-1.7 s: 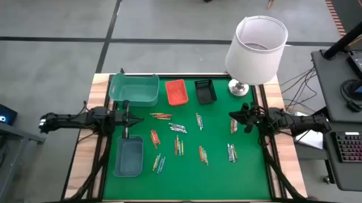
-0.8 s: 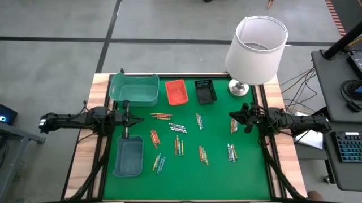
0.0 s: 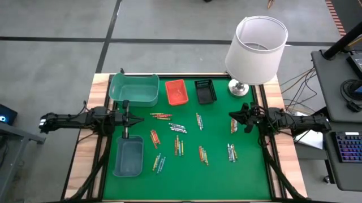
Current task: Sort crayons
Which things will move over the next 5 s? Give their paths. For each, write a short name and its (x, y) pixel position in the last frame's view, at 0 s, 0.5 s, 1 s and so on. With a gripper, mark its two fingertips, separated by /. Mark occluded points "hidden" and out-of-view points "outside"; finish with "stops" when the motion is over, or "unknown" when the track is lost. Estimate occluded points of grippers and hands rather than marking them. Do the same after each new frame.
robot's left gripper: (144, 120)/(144, 120) (144, 120)/(144, 120) (144, 120)/(144, 120) (144, 120)/(144, 120) (144, 120)/(144, 120) (144, 120)/(144, 120) (141, 115)/(141, 115) (131, 108)/(131, 108) (145, 110)/(145, 110) (162, 114)/(162, 114) (162, 122)/(162, 122)
robot's right gripper: (227, 116)/(227, 115) (227, 116)/(227, 115) (227, 116)/(227, 115) (227, 116)/(227, 115) (227, 116)/(227, 115) (227, 116)/(227, 115) (227, 116)/(227, 115) (227, 116)/(227, 115) (227, 116)/(227, 115) (234, 104)/(234, 104) (225, 114)/(225, 114)

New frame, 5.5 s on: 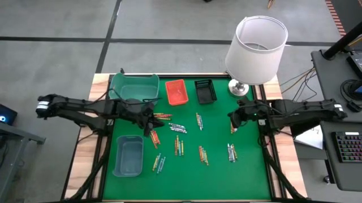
yellow crayon: (198, 120) (198, 120) (198, 120) (198, 120) (198, 120) (198, 120) hidden hidden hidden (187, 123) (183, 124)
robot's left gripper: (165, 125)/(165, 125) (169, 127)/(169, 127) (169, 119)/(169, 119) (165, 118)/(165, 118) (156, 107)/(156, 107) stops
robot's right gripper: (228, 115)/(228, 115) (221, 111)/(222, 111) (214, 124)/(214, 124) (230, 124)/(230, 123) (218, 122)/(222, 120) (207, 119)/(210, 117) (204, 119)/(207, 117) (200, 119)/(203, 118) stops

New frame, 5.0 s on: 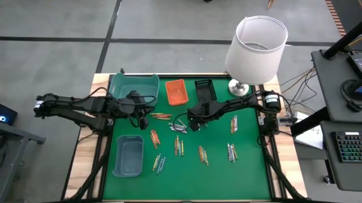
blue crayon: (204, 121) (205, 120) hidden hidden (175, 90) (174, 94) stops
robot's left gripper: (155, 108)/(155, 108) (156, 108)/(156, 108) (161, 112)/(161, 112) (160, 108)/(160, 108) (160, 108)/(160, 108) (161, 109)/(161, 109) (166, 114)/(166, 114) (170, 120)/(170, 120) (171, 126)/(171, 126) (173, 130)/(173, 132) (180, 131)/(180, 134)
robot's right gripper: (200, 119)/(201, 118) (201, 117)/(201, 117) (193, 106)/(193, 106) (178, 85)/(178, 85) (174, 87)/(174, 87) (173, 88)/(175, 87) (185, 102)/(186, 100) (200, 131)/(201, 129) (212, 136)/(213, 134) (205, 135)/(206, 133) (200, 134)/(200, 132)

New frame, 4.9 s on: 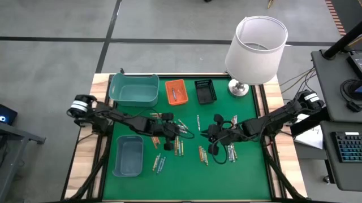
gray crayon: (179, 130) (179, 130) (179, 130) (179, 130) (179, 130) (179, 130) (179, 130) (179, 129) (170, 128) (151, 130) hidden
robot's left gripper: (179, 130)/(180, 134) (180, 130)/(179, 134) (178, 129)/(178, 133) (178, 130)/(177, 134) (177, 129)/(177, 133) (177, 130)/(177, 133) (175, 132)/(175, 133) (176, 132)/(176, 132) (175, 129)/(175, 129) (136, 133)/(136, 133) (113, 150)/(113, 150)

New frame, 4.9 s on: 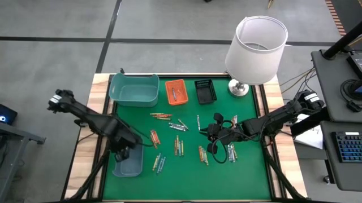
robot's left gripper: (115, 150)/(115, 150) (118, 154)/(118, 154) (120, 152)/(121, 152) (120, 151)/(122, 153) (129, 146)/(131, 149) (149, 132)/(150, 135) (154, 118)/(154, 121) (155, 111)/(155, 114) (157, 107)/(158, 110) stops
robot's right gripper: (200, 133)/(200, 131) (200, 133)/(200, 131) (200, 133)/(200, 131) (200, 133)/(200, 131) (199, 131)/(200, 130) (217, 132)/(218, 131) (231, 121)/(232, 120) (230, 124)/(231, 124) (231, 124)/(232, 124) (230, 123)/(232, 122) (228, 123)/(231, 122)

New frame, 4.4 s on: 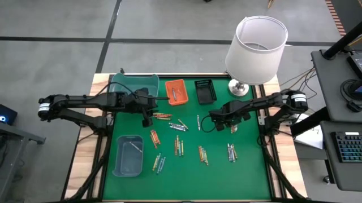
pale green crayon: (199, 122) (199, 122) (199, 122) (199, 122) (199, 122) (199, 122) (199, 122) hidden (190, 122) stops
robot's left gripper: (158, 107)/(159, 110) (158, 107)/(159, 110) (158, 107)/(159, 110) (158, 107)/(159, 110) (159, 107)/(159, 110) (160, 106)/(161, 109) (162, 107)/(163, 110) (164, 109)/(165, 112) (164, 107)/(165, 110) (165, 106)/(166, 109) (167, 104)/(168, 107)
robot's right gripper: (230, 123)/(232, 122) (228, 123)/(231, 122) (228, 124)/(231, 123) (226, 123)/(228, 122) (222, 122)/(225, 121) (200, 118)/(201, 115) (203, 120)/(202, 118) (202, 122)/(201, 120) (202, 122)/(202, 122) (202, 112)/(202, 112) (203, 86)/(203, 86)

